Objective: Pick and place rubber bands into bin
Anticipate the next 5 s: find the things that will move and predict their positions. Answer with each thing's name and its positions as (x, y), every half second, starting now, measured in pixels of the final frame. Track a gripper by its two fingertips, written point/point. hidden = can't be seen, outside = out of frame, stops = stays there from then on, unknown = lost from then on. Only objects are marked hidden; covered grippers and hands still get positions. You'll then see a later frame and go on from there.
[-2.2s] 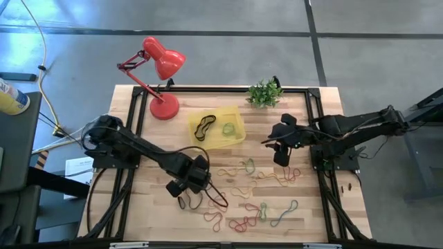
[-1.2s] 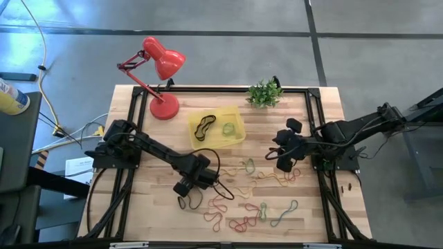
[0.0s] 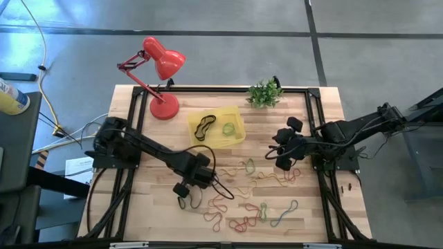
large black rubber band: (195, 198) (197, 171) (199, 144) (203, 132) (208, 134) (208, 134) (208, 130) (209, 128) stops
robot's left gripper: (195, 178)/(195, 178) (199, 164)/(199, 164) (199, 131)/(199, 131) (202, 114)/(202, 114) (207, 121)/(207, 121) (202, 121)/(202, 121) (200, 115)/(200, 115) (200, 112)/(199, 118) (207, 126)/(204, 134) (207, 141)/(204, 150) (205, 144)/(203, 153)
robot's right gripper: (269, 146)/(271, 139) (269, 146)/(271, 139) (268, 142)/(271, 136) (267, 139)/(270, 132) (267, 138)/(270, 131) (267, 138)/(270, 131) (267, 137)/(270, 131) (267, 137)/(270, 131) (261, 156)/(263, 150) (257, 163)/(259, 158) (253, 163)/(255, 158)

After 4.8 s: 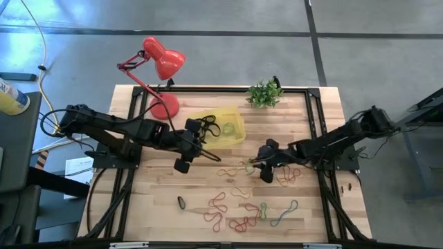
robot's right gripper: (253, 165)/(254, 160) (251, 163)/(253, 157) (250, 164)/(250, 159) (250, 166)/(250, 160) (249, 167)/(248, 161) (249, 174)/(249, 168) (247, 175)/(248, 169) (246, 175)/(248, 170) (246, 172)/(248, 166) (246, 174)/(248, 168) (249, 168)/(249, 168)

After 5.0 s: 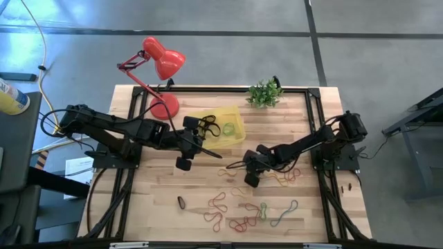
robot's left gripper: (205, 140)/(203, 149) (205, 139)/(203, 148) (206, 139)/(204, 148) (208, 138)/(206, 147) (207, 138)/(206, 147) (206, 138)/(205, 147) (206, 137)/(205, 146) (206, 137)/(205, 146) (205, 137)/(205, 146) (206, 136)/(205, 145) (189, 159)/(183, 166)
robot's right gripper: (249, 168)/(249, 168) (250, 163)/(250, 163) (241, 142)/(241, 142) (231, 126)/(231, 126) (224, 132)/(224, 131) (223, 126)/(223, 126) (226, 127)/(226, 127) (225, 129)/(227, 127) (226, 134)/(229, 130) (239, 144)/(240, 138) (259, 166)/(259, 160)

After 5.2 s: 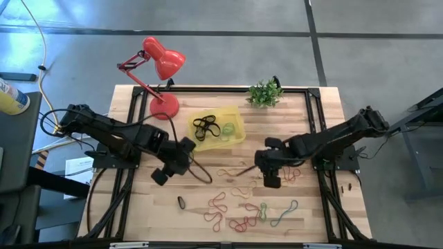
robot's left gripper: (188, 167)/(182, 174) (186, 184)/(180, 190) (183, 193)/(179, 200) (186, 196)/(182, 203) (186, 195)/(181, 202) (181, 195)/(178, 201) (180, 198)/(179, 198) (204, 170)/(204, 170) (211, 127)/(211, 127) (202, 122)/(202, 122) (202, 122)/(202, 122)
robot's right gripper: (262, 171)/(262, 164) (271, 187)/(272, 181) (273, 183)/(275, 177) (273, 182)/(275, 176) (273, 183)/(275, 177) (273, 183)/(275, 177) (273, 183)/(275, 177) (273, 181)/(275, 175) (271, 179)/(274, 173) (265, 171)/(268, 166) (262, 167)/(265, 162)

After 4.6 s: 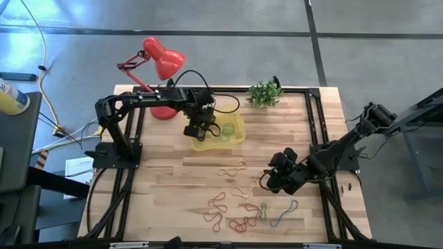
robot's left gripper: (201, 123)/(201, 123) (202, 121)/(202, 121) (201, 119)/(199, 124) (209, 124)/(207, 131) (207, 148)/(203, 153) (192, 143)/(189, 149) (180, 137)/(180, 144) stops
robot's right gripper: (264, 170)/(267, 165) (261, 167)/(264, 162) (261, 167)/(264, 162) (267, 171)/(269, 166) (252, 169)/(253, 163) (240, 174)/(239, 168) (233, 180)/(232, 174) (232, 179)/(231, 174) (236, 177)/(236, 172) (237, 175)/(236, 172) (237, 171)/(237, 171)

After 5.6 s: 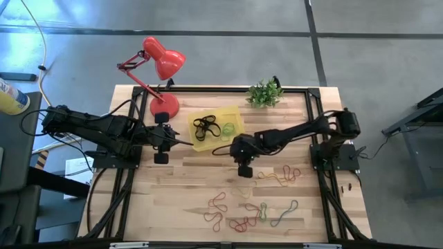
yellow rubber band: (235, 165) (236, 163) (234, 149) (232, 130) (231, 116) (226, 118) stops
robot's right gripper: (235, 161)/(235, 161) (234, 157)/(234, 157) (233, 144)/(233, 144) (229, 118)/(229, 118) (229, 106)/(229, 106) (226, 111)/(226, 111) (226, 110)/(226, 110) (226, 116)/(227, 112) (238, 147)/(238, 143) (260, 168)/(260, 164) (267, 179)/(268, 169)

